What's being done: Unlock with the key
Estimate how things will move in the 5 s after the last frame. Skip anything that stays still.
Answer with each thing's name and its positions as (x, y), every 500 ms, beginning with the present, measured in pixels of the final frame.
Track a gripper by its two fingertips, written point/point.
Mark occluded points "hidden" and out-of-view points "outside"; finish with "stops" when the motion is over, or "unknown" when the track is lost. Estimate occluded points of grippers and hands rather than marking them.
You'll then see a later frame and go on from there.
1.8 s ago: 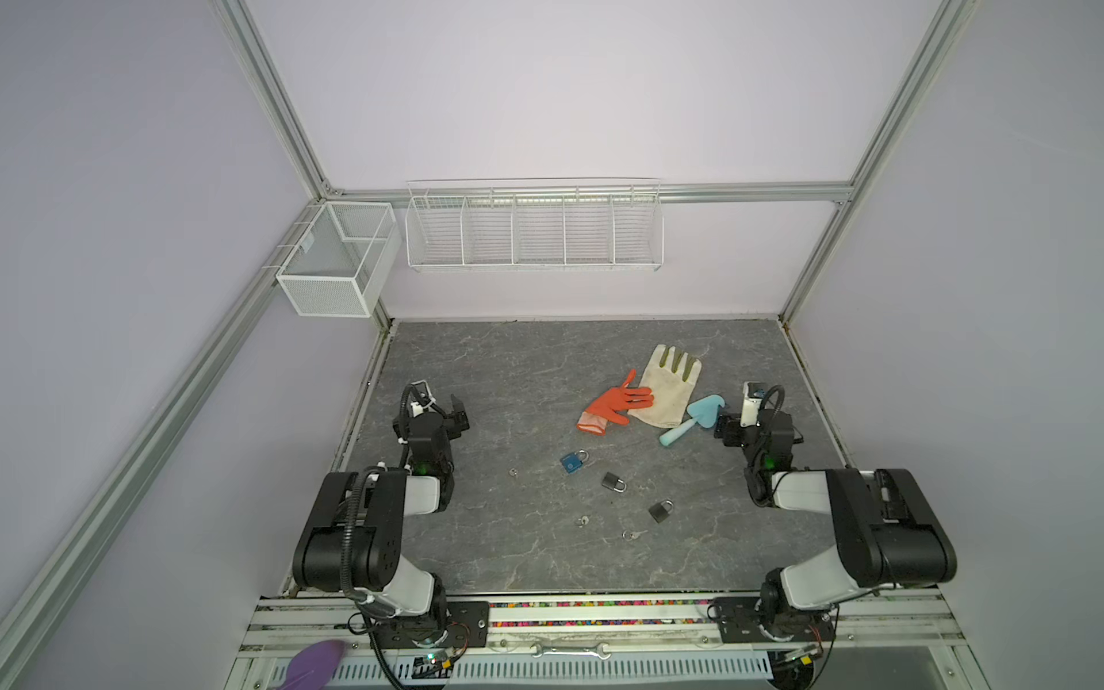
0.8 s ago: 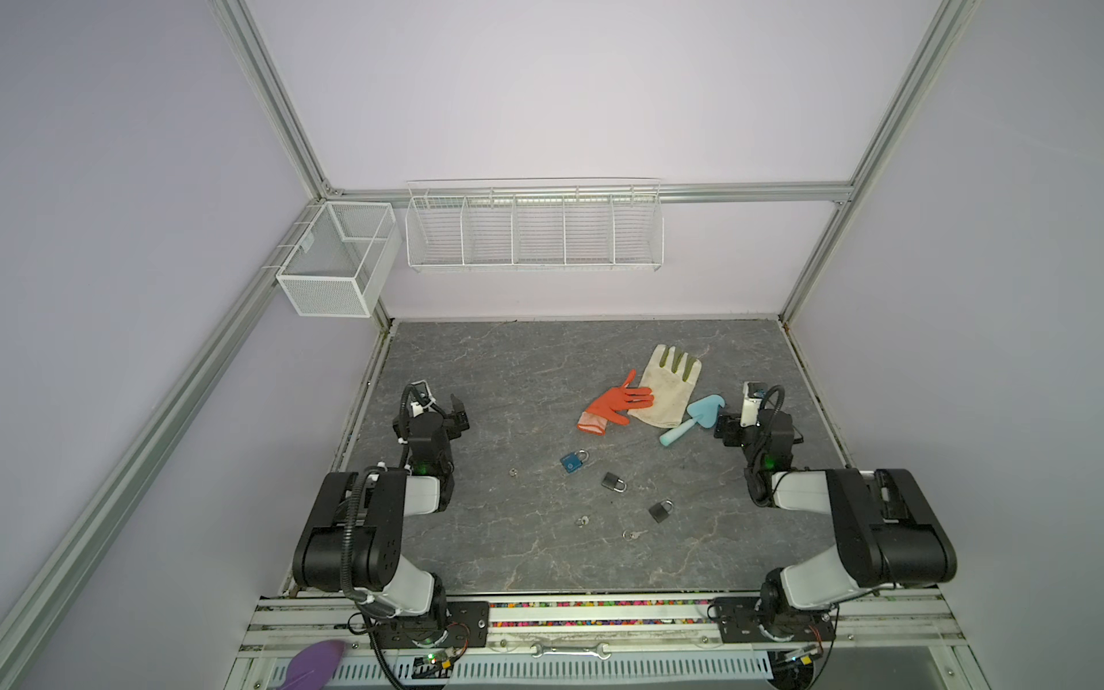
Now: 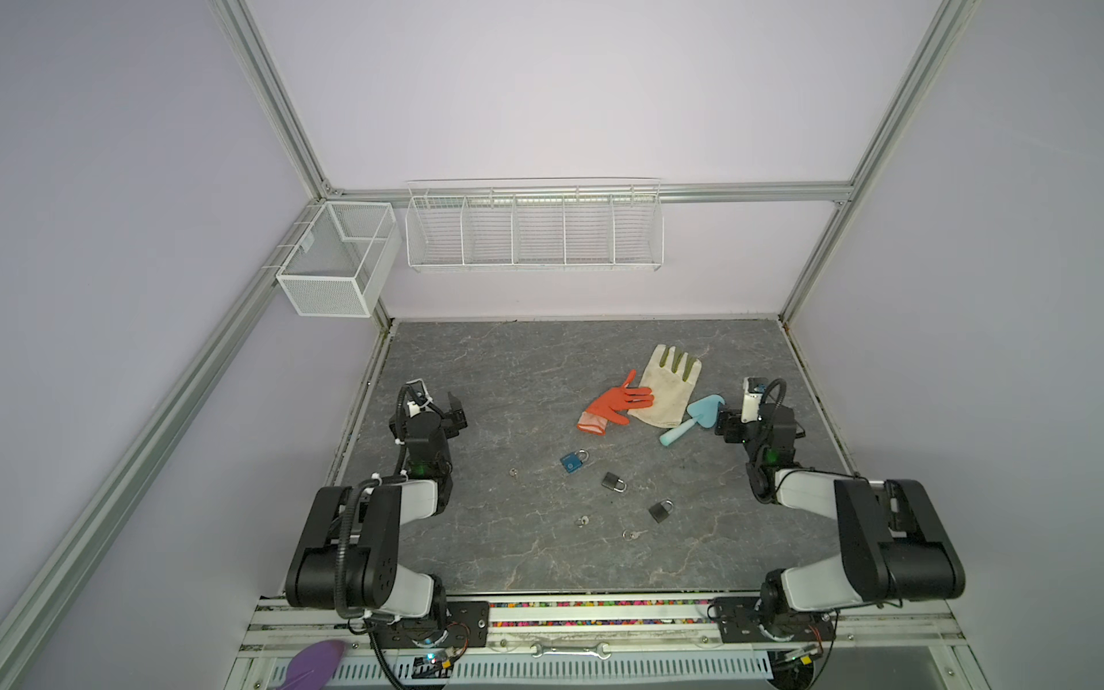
left gripper: (452, 392)/(428, 393) (450, 396)/(432, 383) (463, 409)/(453, 389) (495, 436)/(494, 419) (509, 455)/(509, 440) (511, 463)/(507, 448) (512, 471)/(506, 456) (520, 473)/(511, 457) stops
right gripper: (719, 412)/(740, 411) (728, 412)/(741, 400) (721, 421)/(729, 402) (680, 447)/(687, 428) (613, 489)/(620, 467) (590, 510)/(596, 490) (567, 531)/(572, 513) stops

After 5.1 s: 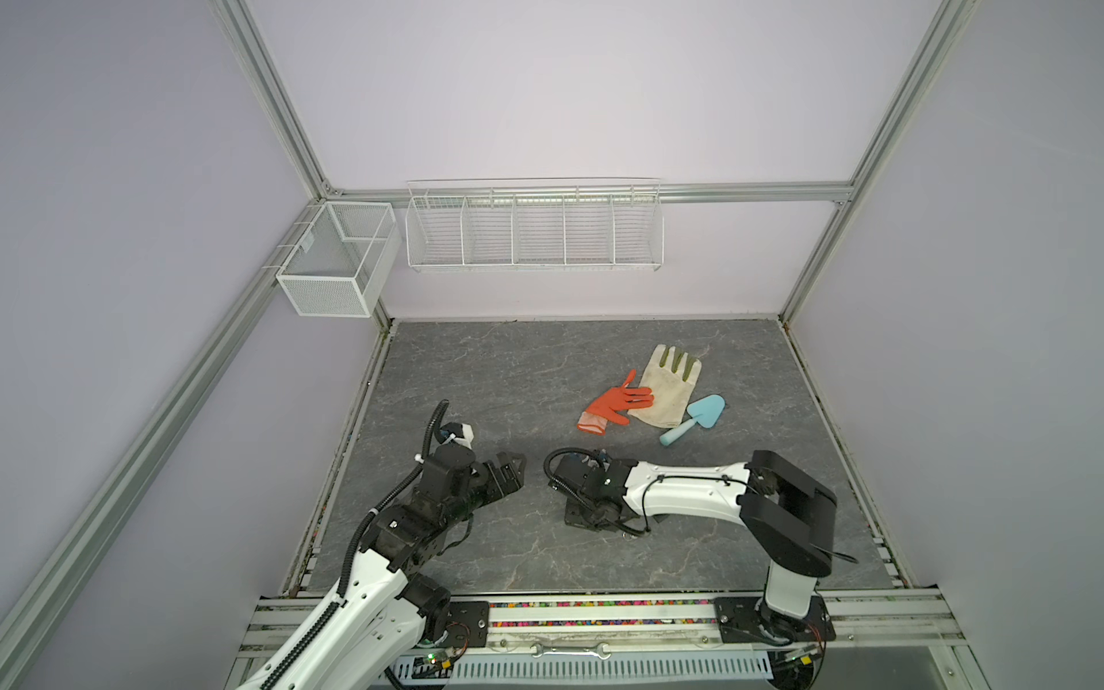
left gripper: (526, 469)/(516, 454) (529, 469)/(518, 455) (530, 470)/(519, 457) (533, 471)/(523, 457) (536, 469)/(526, 455) (536, 468)/(526, 454) (546, 465)/(535, 453) (574, 465)/(564, 452) (593, 470)/(577, 453) stops
right gripper: (568, 524)/(578, 512) (580, 527)/(583, 514) (586, 527)/(583, 513) (588, 524)/(582, 512) (586, 524)/(583, 517) (586, 526)/(583, 521) (596, 518)/(592, 513) (610, 505)/(607, 500) (615, 498)/(612, 493) stops

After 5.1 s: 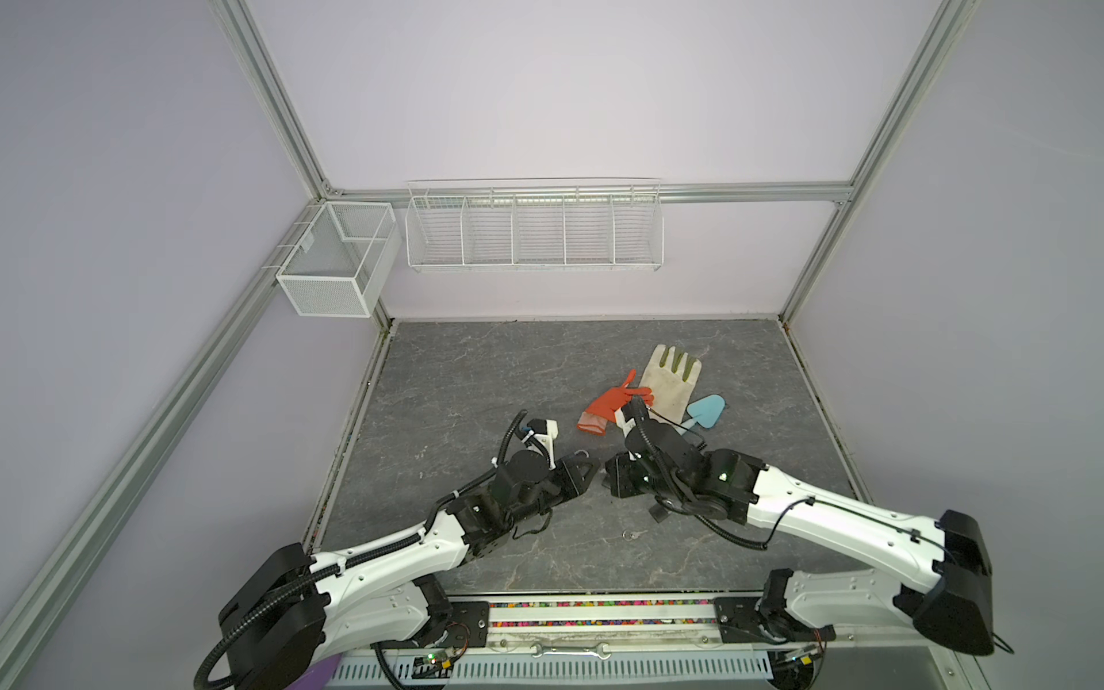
small silver key: hidden hidden (597, 457) (606, 447) (609, 442) (609, 444) (610, 445) (611, 445) (612, 445) (617, 445) (641, 455)
blue padlock: (574, 461) (576, 460) (579, 458) (590, 448) (595, 443) (597, 443) (598, 443) (599, 443) (597, 445) (583, 457) (576, 462)
left gripper: (597, 467)/(580, 452) (595, 462)/(580, 449) (591, 458)/(581, 447) (594, 448)/(589, 440) (602, 442)/(597, 435) (606, 442)/(601, 436) (607, 442)/(602, 436) (607, 442)/(602, 436) (607, 442)/(601, 434) (600, 442)/(598, 426) (605, 444)/(607, 425)
right gripper: (614, 493)/(611, 488) (610, 482)/(607, 477) (602, 464)/(601, 459) (609, 451)/(611, 447) (613, 447)/(614, 442) (614, 448)/(615, 444) (614, 448)/(616, 445) (615, 448)/(616, 445) (617, 448)/(617, 445) (623, 448)/(624, 445) (648, 459)/(648, 454)

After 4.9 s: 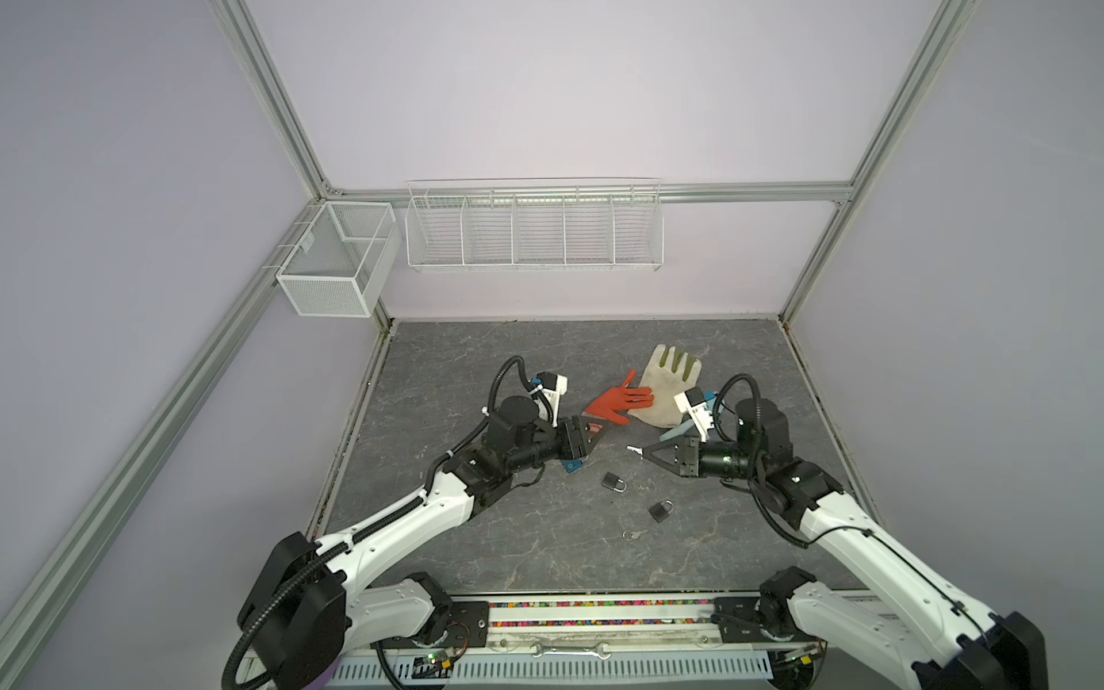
small silver key: (635, 450) (666, 474) (676, 480) (680, 481) (680, 481) (680, 481) (680, 481) (680, 481) (680, 480) (680, 476) (649, 466)
left gripper: (597, 442)/(602, 423) (638, 452)/(626, 435) (633, 478)/(618, 473) (631, 484)/(614, 480) (628, 507)/(609, 497) (628, 502)/(611, 493) (633, 502)/(616, 493) (636, 500)/(619, 493) (635, 498)/(620, 492) (626, 483)/(618, 478) (603, 458)/(597, 450)
right gripper: (642, 454)/(642, 448) (673, 478)/(673, 474) (683, 483)/(683, 480) (685, 485)/(685, 481) (685, 485)/(685, 481) (685, 485)/(685, 481) (685, 485)/(685, 481) (685, 485)/(685, 481) (686, 485)/(686, 481) (687, 480)/(687, 476) (654, 471)/(654, 467)

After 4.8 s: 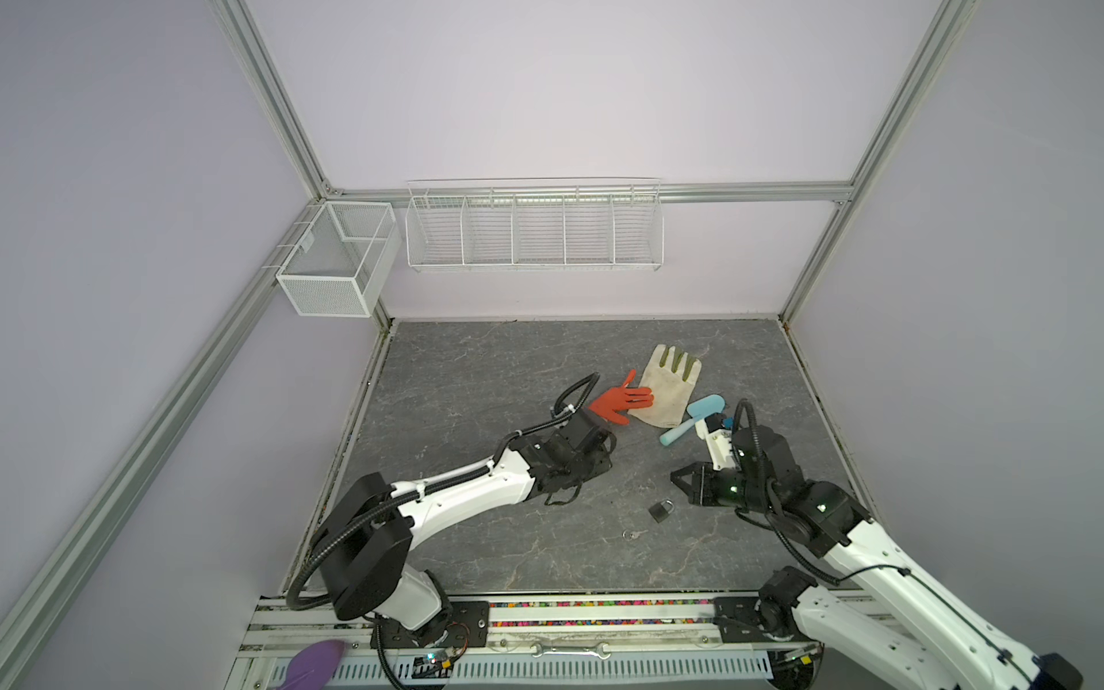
small silver key: (666, 473) (629, 458) (595, 444) (582, 436) (578, 433) (576, 433) (576, 433) (576, 432) (574, 429) stops
left gripper: (612, 464)/(605, 457) (593, 450)/(587, 442) (576, 438)/(571, 429) (574, 434)/(569, 426) (571, 433)/(566, 424) (569, 431)/(566, 423) stops
right gripper: (671, 478)/(671, 474) (634, 463)/(635, 460) (600, 449)/(602, 446) (586, 441)/(588, 438) (583, 438)/(585, 435) (581, 438)/(583, 435) (581, 438)/(583, 435) (581, 437)/(583, 434) (579, 434)/(581, 431) stops

